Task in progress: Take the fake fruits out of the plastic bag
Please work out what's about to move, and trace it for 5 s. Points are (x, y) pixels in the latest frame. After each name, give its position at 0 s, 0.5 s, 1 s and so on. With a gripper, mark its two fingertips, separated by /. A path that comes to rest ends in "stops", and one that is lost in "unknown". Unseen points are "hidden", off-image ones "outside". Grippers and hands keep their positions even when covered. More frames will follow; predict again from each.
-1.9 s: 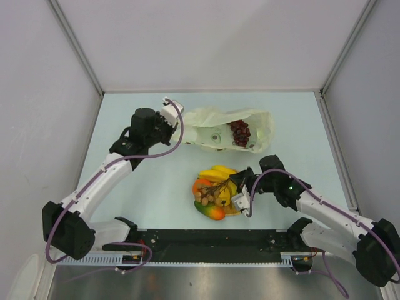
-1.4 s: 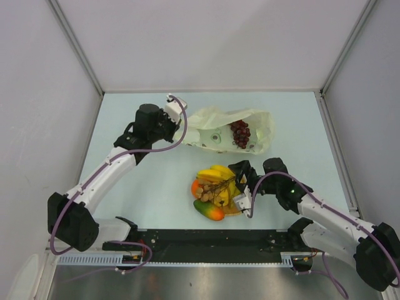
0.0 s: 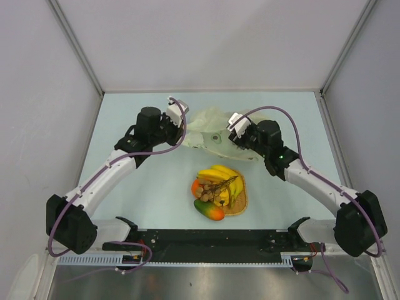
pale green plastic bag: (227, 133) (226, 135) (225, 132) (227, 130) (229, 128) (230, 130) (230, 132) (233, 131) (232, 128) (230, 127) (230, 125)
bunch of dark red grapes: hidden (240, 142) (241, 137) (240, 133) (240, 129) (240, 130) (241, 133) (242, 133) (238, 127) (234, 124) (236, 126)
robot's left gripper: (185, 132)/(185, 132) (187, 136)/(187, 136) (186, 135)/(186, 135) (189, 119)/(189, 119) (193, 126)/(193, 126) (193, 134)/(193, 134) (195, 140)/(195, 140) (194, 139)/(194, 139) (196, 138)/(196, 138) stops
robot's right gripper: (234, 133)/(240, 125) (237, 155)/(244, 149) (241, 135)/(253, 133) (241, 104)/(253, 102) (237, 125)/(253, 122) (244, 120)/(246, 120) (235, 121)/(248, 116) (239, 135)/(253, 133) (233, 119)/(237, 118) (229, 121)/(243, 114) (231, 148)/(236, 146)

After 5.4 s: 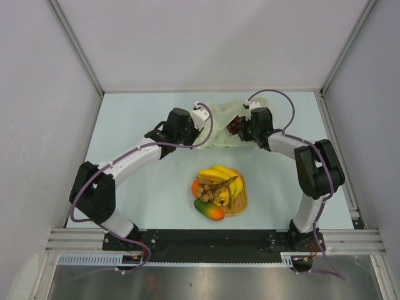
robot's left gripper: (197, 137)/(197, 137) (196, 139)/(196, 139) (196, 139)/(196, 139) (196, 140)/(196, 140) (196, 142)/(196, 142) (195, 144)/(195, 144) (195, 143)/(195, 143) (194, 142)/(194, 142) (192, 145)/(192, 145) stops
robot's right gripper: (239, 134)/(243, 133) (232, 136)/(235, 136) (236, 145)/(240, 145) (240, 138)/(246, 140) (236, 137)/(242, 138) (237, 136)/(237, 136) (240, 126)/(240, 126) (233, 131)/(239, 132) (234, 136)/(239, 137) (235, 131)/(235, 131) (238, 126)/(238, 126)

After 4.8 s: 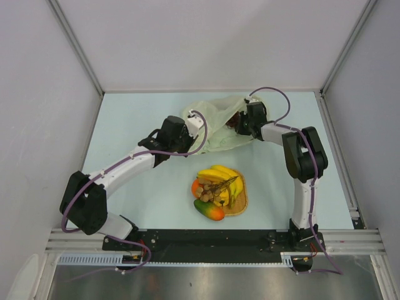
pale green plastic bag: (223, 124) (223, 125) (224, 123) (222, 118) (200, 117) (196, 117) stops
bunch of dark red grapes: (234, 121) (235, 120) (237, 116) (241, 114) (249, 135) (254, 170) (251, 188) (239, 186) (235, 186) stops
robot's left gripper: (191, 145)/(191, 145) (191, 146)/(191, 146) (194, 139)/(194, 139) (186, 110)/(186, 110) (138, 98)/(159, 105) (121, 97)/(147, 105) (123, 106)/(148, 114) (122, 108)/(147, 116) (128, 114)/(151, 121) (131, 118)/(153, 126) (132, 120)/(154, 127)
robot's right gripper: (237, 130)/(237, 130) (237, 121)/(237, 121) (239, 111)/(239, 111) (245, 99)/(245, 99) (256, 125)/(256, 125) (264, 164)/(264, 164) (255, 182)/(255, 182) (240, 176)/(240, 176) (232, 175)/(232, 175) (221, 178)/(221, 178) (216, 177)/(220, 174)

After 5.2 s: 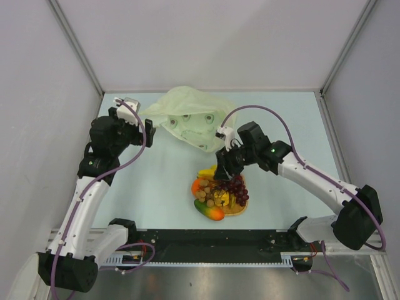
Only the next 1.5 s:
robot's left gripper: (132, 120)/(155, 128) (131, 124)/(153, 131) (131, 142)/(153, 150) (130, 148)/(151, 156)
robot's right gripper: (214, 178)/(220, 171) (229, 147)/(245, 137) (274, 150)/(298, 148) (279, 155)/(302, 155)

